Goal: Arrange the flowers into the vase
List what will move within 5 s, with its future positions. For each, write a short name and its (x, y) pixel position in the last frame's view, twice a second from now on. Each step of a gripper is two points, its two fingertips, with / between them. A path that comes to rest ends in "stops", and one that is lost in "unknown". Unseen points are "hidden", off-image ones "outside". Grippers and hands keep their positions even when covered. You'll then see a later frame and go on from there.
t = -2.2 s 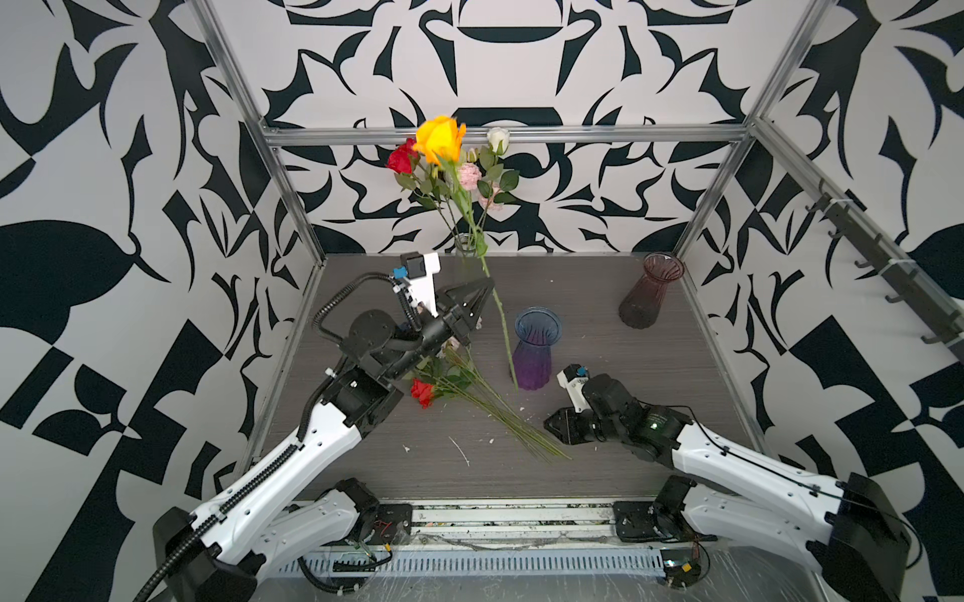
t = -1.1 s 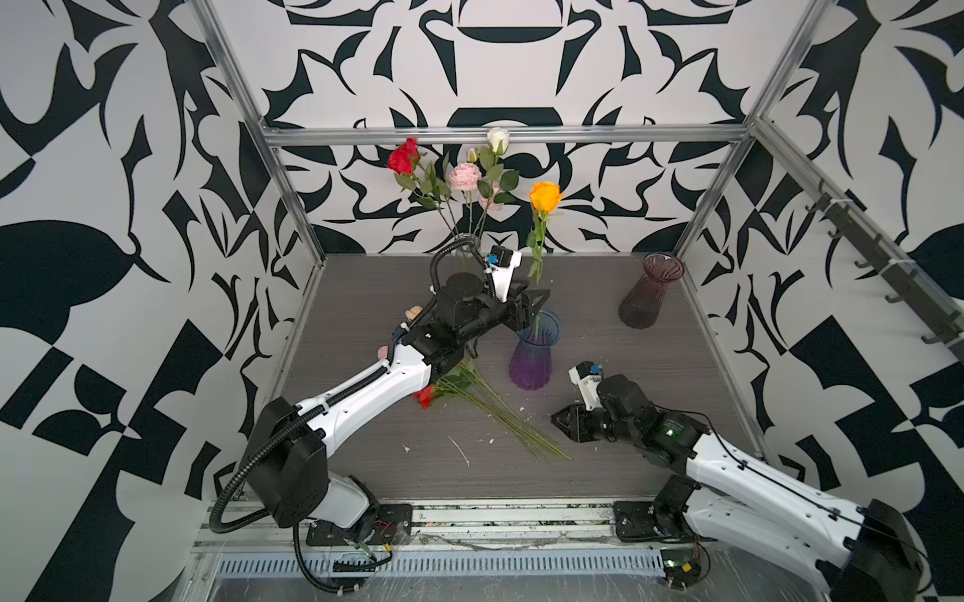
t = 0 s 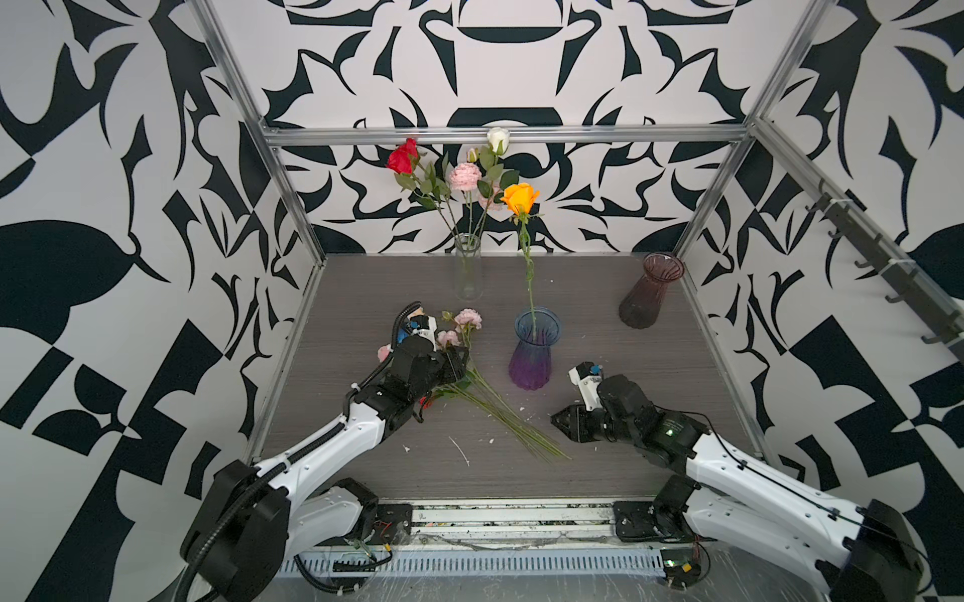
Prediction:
cream rose: (465, 376) (465, 376) (465, 376) (465, 376) (463, 371) (450, 330) (456, 260) (517, 230) (556, 255) (570, 283) (579, 288)
robot's left gripper: (448, 354)/(467, 350) (448, 362)/(460, 355) (455, 361)/(463, 356) (454, 363)/(460, 358) (458, 360)/(459, 359) (445, 314)/(447, 313) (458, 259)/(460, 259) (535, 230)/(538, 232) (565, 256)/(567, 257) (539, 270)/(561, 283) (462, 326)/(489, 334)

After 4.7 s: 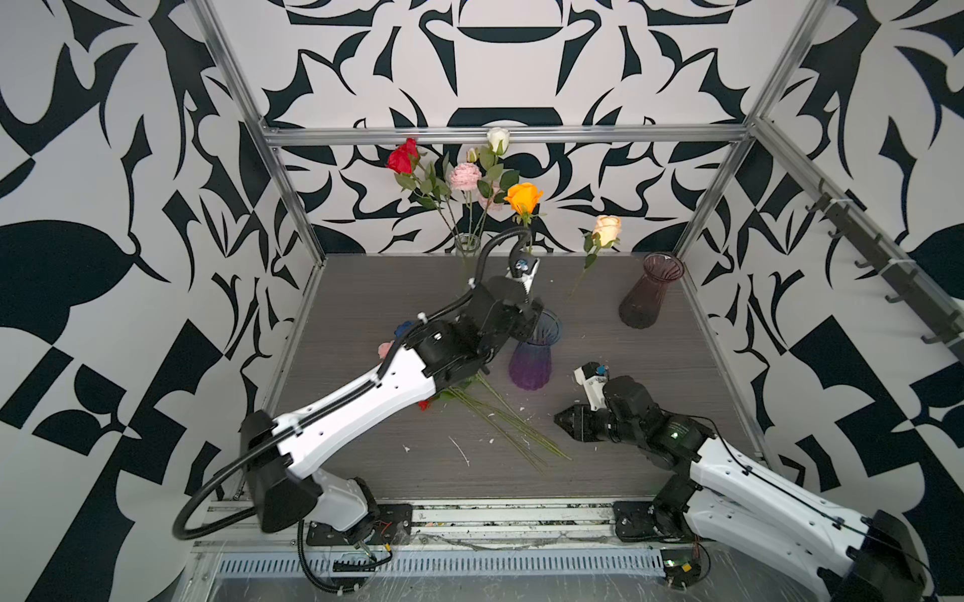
blue rose: (468, 387) (468, 387) (468, 387) (468, 387) (468, 387) (468, 387) (468, 387) (470, 386) (476, 381) (476, 367) (471, 327)
robot's left gripper: (512, 285)/(538, 297) (446, 360)/(470, 365) (432, 373)/(448, 371) (440, 379)/(452, 375) (442, 379)/(454, 375) (437, 381)/(449, 376) (438, 382)/(449, 377) (437, 382)/(449, 376) (438, 381)/(449, 376) (438, 378)/(448, 374) (434, 388)/(440, 380)
robot's right gripper: (555, 419)/(562, 419) (551, 427)/(559, 427) (549, 423)/(556, 423) (550, 423)/(557, 424) (513, 438)/(521, 434) (499, 448)/(508, 441) (502, 450)/(511, 443) (508, 438)/(517, 433) (511, 442)/(513, 441) (512, 425)/(512, 425) (519, 412)/(519, 412)

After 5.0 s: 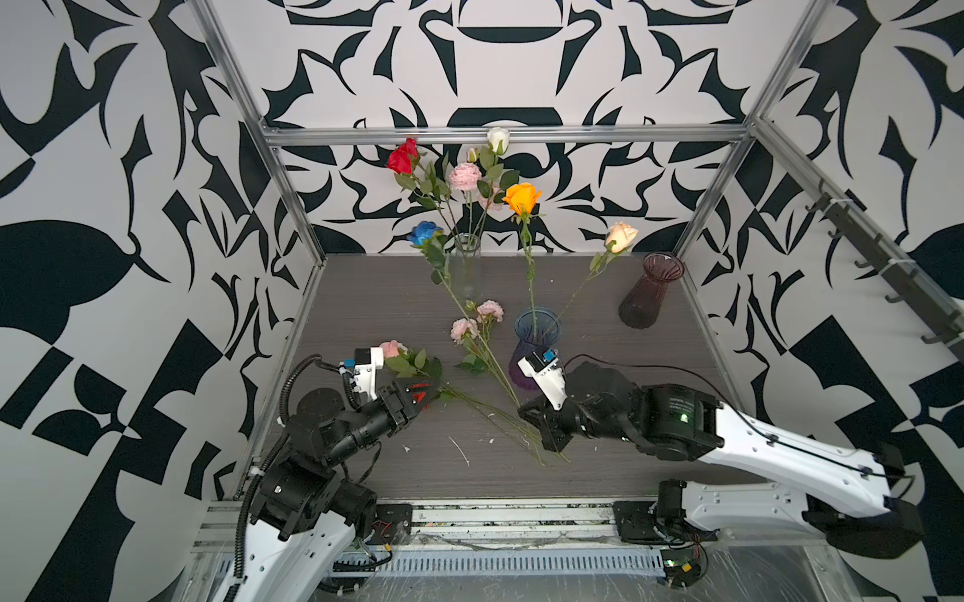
blue rose: (471, 327) (467, 343) (475, 351) (481, 352) (483, 334) (483, 324) (474, 338) (475, 340) (474, 318) (485, 255) (540, 225)
robot's left gripper: (434, 388)/(440, 380) (461, 348)/(466, 345) (473, 337)/(474, 336) (474, 329)/(481, 327) (474, 328)/(483, 327) (474, 328)/(484, 327) (477, 323)/(478, 323) (473, 324)/(480, 322) (478, 317)/(479, 317) (490, 253)/(491, 253) (551, 216)/(554, 219)
robot's right gripper: (519, 412)/(519, 412) (512, 424)/(512, 424) (507, 432)/(507, 432) (510, 437)/(510, 437) (511, 424)/(511, 424) (512, 425)/(512, 425) (507, 431)/(507, 431) (509, 430)/(509, 430) (512, 429)/(522, 422) (618, 411)/(632, 409) (597, 426)/(612, 422)

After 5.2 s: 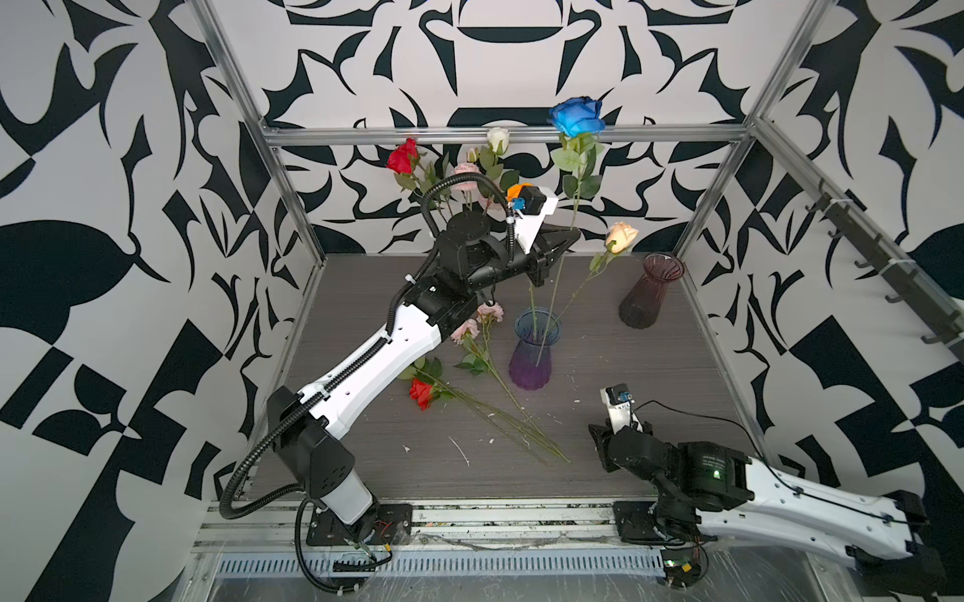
blue rose: (565, 223) (559, 178) (557, 181) (556, 181) (552, 191) (546, 209) (536, 253) (541, 267) (573, 271) (586, 274) (587, 275)
robot's left gripper: (573, 228)/(575, 231) (567, 193)/(568, 194) (567, 195)/(568, 195) (567, 195)/(568, 196) (564, 189)/(565, 189) (555, 224)/(556, 224) (541, 240)/(563, 255) (538, 259)/(559, 275) (559, 238)/(579, 256) (522, 267)/(545, 283) (455, 350)/(476, 358)
robot's right gripper: (590, 428)/(605, 423) (596, 423)/(610, 419) (594, 425)/(608, 420) (592, 426)/(607, 421) (592, 427)/(607, 422) (591, 427)/(606, 422) (590, 428)/(604, 422) (589, 428)/(604, 423) (589, 428)/(603, 422) (588, 428)/(603, 423) (554, 448)/(566, 441)

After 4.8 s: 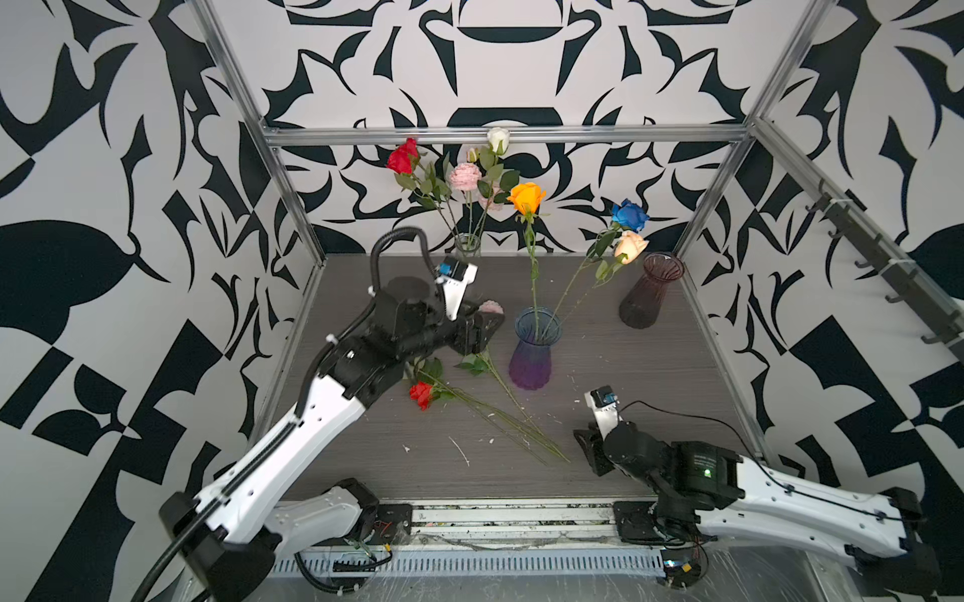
pink rose: (461, 396) (461, 396) (461, 396) (461, 396) (461, 396) (461, 396) (462, 395) (465, 392) (458, 367) (459, 362) (462, 360)
white rose: (474, 394) (474, 394) (474, 394) (474, 394) (474, 393) (473, 391) (475, 389) (485, 378) stops
robot's left gripper: (480, 304)/(504, 316) (437, 387)/(455, 387) (431, 382)/(449, 382) (424, 386)/(442, 387) (427, 388)/(446, 388) (429, 388)/(447, 387) (429, 387)/(448, 387) (430, 387)/(449, 387) (433, 385)/(450, 385) (449, 382)/(464, 380) (459, 371)/(473, 368)
robot's right gripper: (574, 434)/(588, 428) (514, 448)/(523, 441) (484, 433)/(492, 428) (482, 428)/(490, 422) (484, 430)/(490, 425) (482, 419)/(491, 412) (489, 421)/(497, 416) (493, 419)/(493, 419) (487, 404)/(487, 404) (487, 399)/(487, 399) (484, 407)/(484, 407)

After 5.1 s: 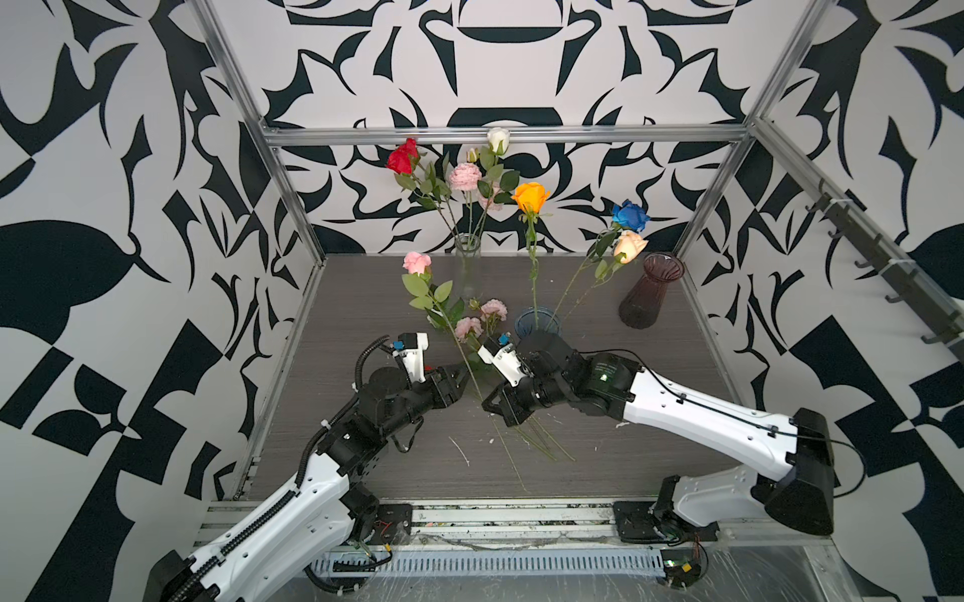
pink rose: (462, 360) (470, 352) (460, 368) (458, 369) (448, 342) (488, 256) (535, 206) (549, 188) (547, 233) (548, 252) (569, 283)
robot's left gripper: (460, 369)/(473, 366) (461, 367)/(473, 365) (460, 363)/(473, 361) (464, 364)/(465, 363) (462, 347)/(463, 347) (508, 278)/(509, 278) (552, 228)/(552, 228) (565, 207)/(566, 208) (555, 259)/(555, 259) (556, 266)/(559, 268) (549, 270)/(562, 279)
robot's right gripper: (484, 406)/(484, 406) (494, 397)/(494, 397) (487, 409)/(487, 409) (481, 419)/(481, 419) (507, 408)/(515, 402) (591, 426)/(599, 423) (598, 436)/(612, 436) stops

